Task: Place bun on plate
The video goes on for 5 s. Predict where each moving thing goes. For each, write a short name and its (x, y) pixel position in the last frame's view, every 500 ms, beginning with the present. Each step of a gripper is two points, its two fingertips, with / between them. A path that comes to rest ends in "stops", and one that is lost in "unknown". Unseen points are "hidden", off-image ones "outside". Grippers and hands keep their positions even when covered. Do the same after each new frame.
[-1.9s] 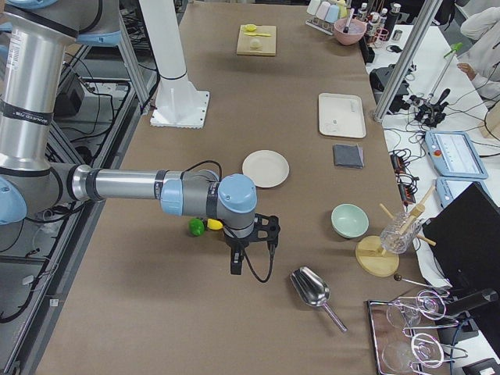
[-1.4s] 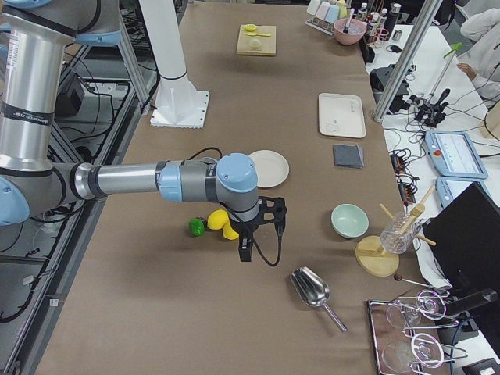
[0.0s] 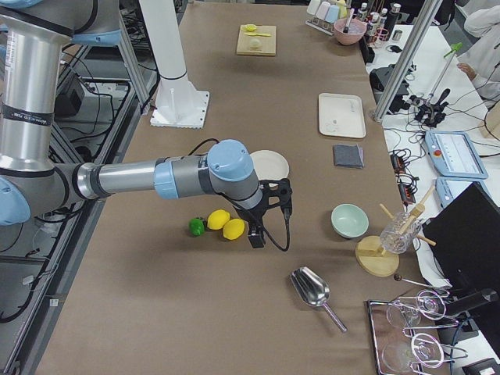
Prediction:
round cream plate: (266, 169) (266, 169) (266, 169) (266, 169) (265, 165) (263, 157) (265, 136) (265, 109) (262, 101) stops
robot's left gripper: outside (285, 4)/(279, 8) (284, 6)/(278, 10) (284, 6)/(278, 10) (283, 6)/(277, 9) (282, 6)/(276, 9) (281, 6)/(275, 9) (281, 6)/(275, 9) (281, 6)/(275, 10) (281, 6)/(275, 10) (276, 13)/(272, 17)
robot's right gripper: (262, 211)/(263, 240) (264, 197)/(264, 222) (265, 188)/(263, 211) (267, 181)/(264, 200) (262, 182)/(260, 192) (258, 175)/(257, 178) (260, 152)/(260, 154) (258, 118)/(257, 119) (253, 107)/(252, 108) (261, 99)/(255, 110) (273, 95)/(265, 109)

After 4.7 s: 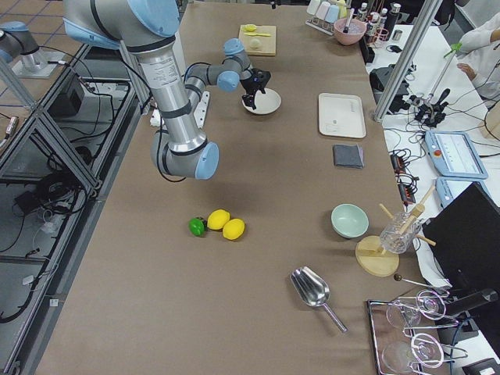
small pale bun: (255, 44) (255, 44) (255, 44) (255, 44) (255, 44) (259, 51) (262, 59) (265, 68) (260, 87) (257, 103) (257, 104)
robot's left gripper: (280, 7)/(275, 10) (273, 17)/(269, 22) (262, 31)/(257, 36) (257, 39)/(253, 45) (256, 44)/(254, 47) (258, 46)/(257, 48) (265, 56)/(264, 57) (264, 77)/(264, 78) (257, 101)/(256, 102) (257, 102)/(256, 105) (265, 89)/(264, 95)
robot's right gripper: (264, 96)/(256, 109) (278, 97)/(270, 111) (294, 110)/(290, 128) (297, 134)/(295, 153) (295, 142)/(294, 162) (292, 156)/(292, 177) (276, 191)/(276, 215) (252, 221)/(249, 249) (246, 227)/(241, 256) stops

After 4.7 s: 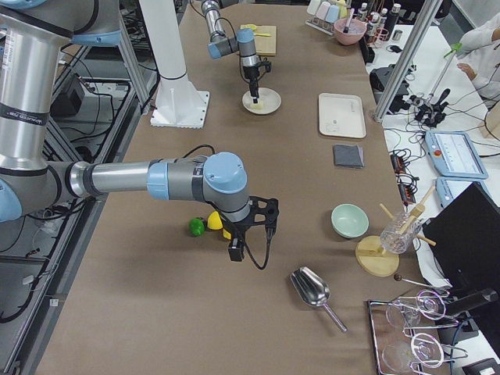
robot's left gripper: (258, 99)/(257, 104) (268, 79)/(266, 85) (285, 36)/(281, 45) (297, 2)/(291, 11) outside outside stops
robot's right gripper: (245, 228)/(241, 256) (245, 229)/(240, 258) (244, 232)/(239, 260) (244, 237)/(238, 266) (243, 242)/(237, 271) stops

